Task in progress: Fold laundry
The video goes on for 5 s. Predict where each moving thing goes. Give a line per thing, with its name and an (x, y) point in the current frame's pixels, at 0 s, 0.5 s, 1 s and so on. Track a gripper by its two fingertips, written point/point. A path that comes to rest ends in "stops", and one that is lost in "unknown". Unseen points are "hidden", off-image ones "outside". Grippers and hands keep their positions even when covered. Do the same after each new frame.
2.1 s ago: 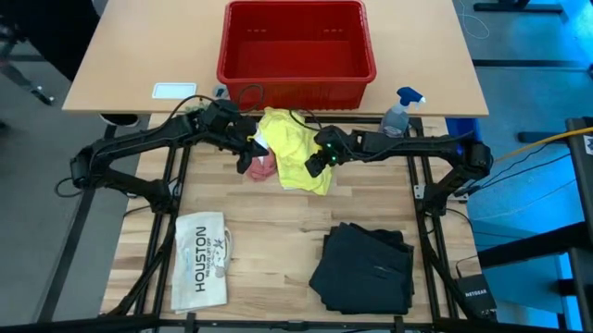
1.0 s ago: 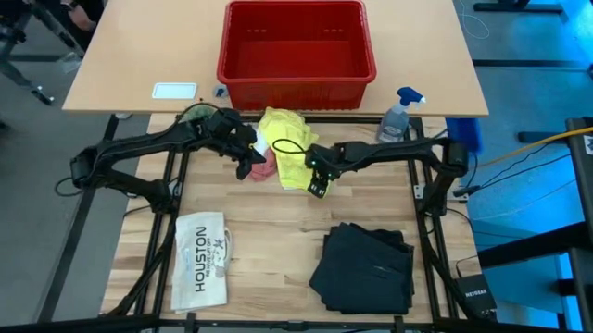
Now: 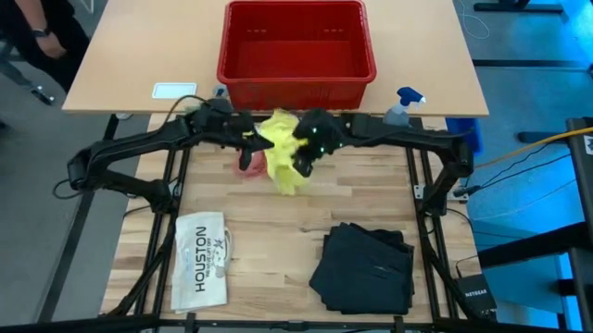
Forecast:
yellow t-shirt: (285, 151) (298, 147) (299, 139) (301, 129) (309, 121) (312, 123) (311, 126) (309, 128) (309, 129) (306, 131) (289, 132)
robot's left gripper: (274, 146)/(274, 146) (269, 132)/(269, 132) (267, 143)/(268, 149) (270, 124)/(277, 131) (289, 118)/(297, 124) (301, 112)/(310, 118) (306, 125)/(314, 132) (294, 117)/(303, 123) (291, 113)/(300, 118) (295, 117)/(295, 117) (244, 99)/(244, 99)
robot's right gripper: (294, 158)/(294, 158) (288, 112)/(288, 112) (296, 88)/(296, 88) (302, 61)/(302, 61) (313, 50)/(313, 50) (315, 51)/(315, 50) (303, 65)/(303, 65) (302, 69)/(302, 69) (302, 69)/(302, 69) (307, 75)/(307, 75) (325, 74)/(325, 74)

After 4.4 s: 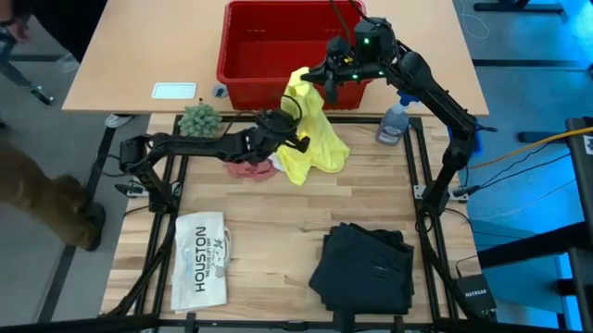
yellow t-shirt: (309, 131) (292, 132) (275, 132) (258, 135) (260, 130) (225, 166) (237, 183) (233, 182) (248, 191) (252, 196) (248, 208)
robot's left gripper: (298, 118)/(299, 118) (258, 104)/(259, 104) (196, 97)/(196, 97) (182, 102)/(182, 102) (160, 91)/(160, 91) (102, 133)/(102, 133) (143, 104)/(143, 104) (134, 117)/(134, 117) (177, 178)/(177, 178) (154, 161)/(154, 161) (147, 191)/(147, 191)
robot's right gripper: (304, 76)/(304, 76) (322, 75)/(322, 75) (342, 88)/(342, 88) (348, 110)/(348, 110) (341, 104)/(341, 104) (327, 154)/(327, 154) (317, 125)/(317, 125) (312, 126)/(312, 126) (327, 153)/(327, 153) (332, 165)/(332, 165) (331, 161)/(331, 161)

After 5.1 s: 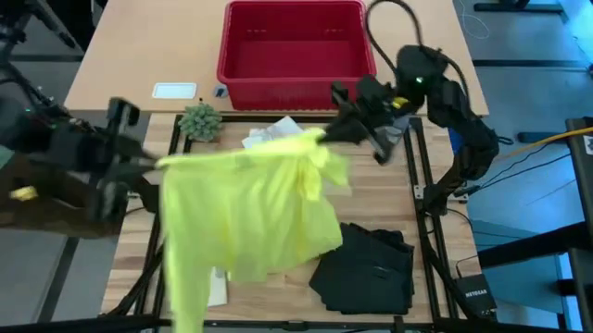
yellow t-shirt: (246, 211) (253, 188) (264, 172) (272, 171) (272, 172) (271, 176) stops
robot's left gripper: (166, 164)/(166, 164) (183, 117)/(183, 117) (203, 109)/(203, 109) (217, 102)/(217, 102) (220, 97)/(220, 97) (213, 92)/(218, 96) (226, 138)/(230, 143) (225, 200)/(227, 204) (242, 223)/(244, 227) (259, 221)/(259, 221) (261, 251)/(261, 251)
robot's right gripper: (319, 142)/(319, 142) (308, 111)/(308, 111) (304, 99)/(304, 99) (317, 88)/(317, 88) (316, 89)/(316, 89) (320, 97)/(326, 89) (311, 118)/(313, 106) (318, 181)/(320, 171) (300, 210)/(303, 201) (297, 205)/(297, 204) (304, 239)/(304, 239)

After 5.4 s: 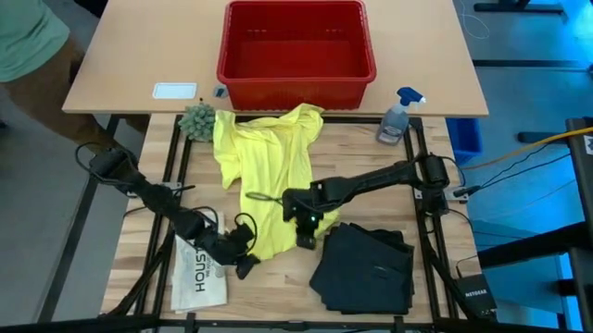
yellow t-shirt: (271, 181) (271, 182) (272, 189) (273, 211) stops
robot's left gripper: (260, 263)/(260, 263) (263, 219)/(263, 219) (264, 240)/(264, 240) (252, 277)/(252, 277) (255, 269)/(255, 269) (243, 203)/(243, 203) (239, 172)/(239, 172) (234, 158)/(238, 159) (223, 172)/(232, 174) (229, 171)/(237, 173) (236, 174)/(237, 174)
robot's right gripper: (299, 243)/(299, 243) (292, 200)/(292, 200) (300, 219)/(300, 219) (306, 250)/(306, 250) (296, 207)/(296, 207) (308, 149)/(308, 149) (302, 145)/(302, 145) (294, 134)/(294, 134) (300, 135)/(300, 135) stops

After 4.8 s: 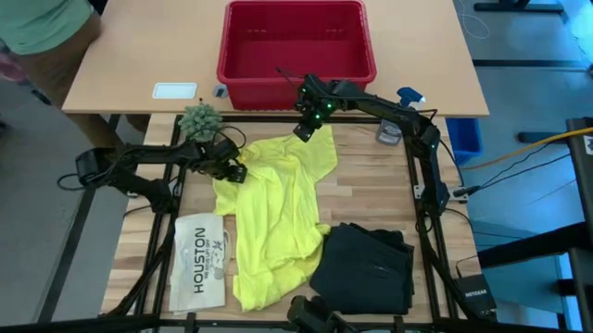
robot's left gripper: (230, 176)/(237, 178) (233, 165)/(233, 165) (200, 164)/(200, 164) (186, 173)/(186, 173) (196, 182)/(196, 182) (211, 171)/(212, 172) (215, 171)/(216, 171) (217, 182)/(218, 183) (256, 221)/(256, 222) (268, 251)/(268, 252) (261, 261)/(261, 263)
robot's right gripper: (299, 134)/(299, 134) (300, 134)/(300, 134) (300, 134)/(300, 134) (309, 141)/(309, 141) (299, 153)/(299, 153) (296, 162)/(296, 162) (290, 160)/(290, 160) (308, 204)/(308, 204) (319, 244)/(319, 244) (348, 306)/(348, 306) (351, 323)/(351, 323)

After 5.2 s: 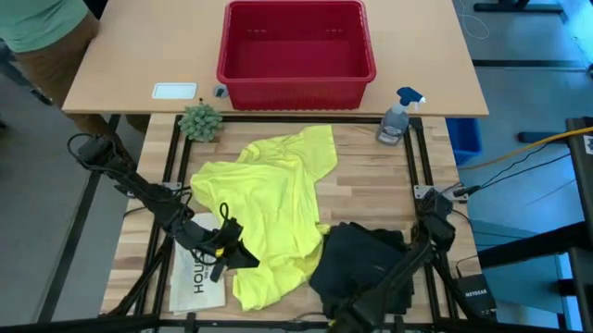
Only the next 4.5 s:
folded black pants: (363, 268) (364, 251) (370, 224) (370, 221) (370, 218) (369, 215) (363, 190) (362, 179) stops
robot's left gripper: (259, 265)/(258, 266) (256, 267)/(255, 268) (256, 265)/(256, 266) (255, 266)/(255, 268) (291, 252)/(291, 253) (283, 259)/(282, 262) (272, 262)/(271, 265) (261, 251)/(262, 253) (239, 268)/(239, 270) (237, 269)/(237, 270)
robot's right gripper: (347, 313)/(347, 313) (340, 283)/(340, 283) (339, 246)/(339, 246) (335, 239)/(335, 239) (355, 236)/(355, 236) (393, 265)/(393, 265) (359, 236)/(359, 236) (341, 220)/(342, 220) (335, 239)/(336, 227) (328, 230)/(329, 221)

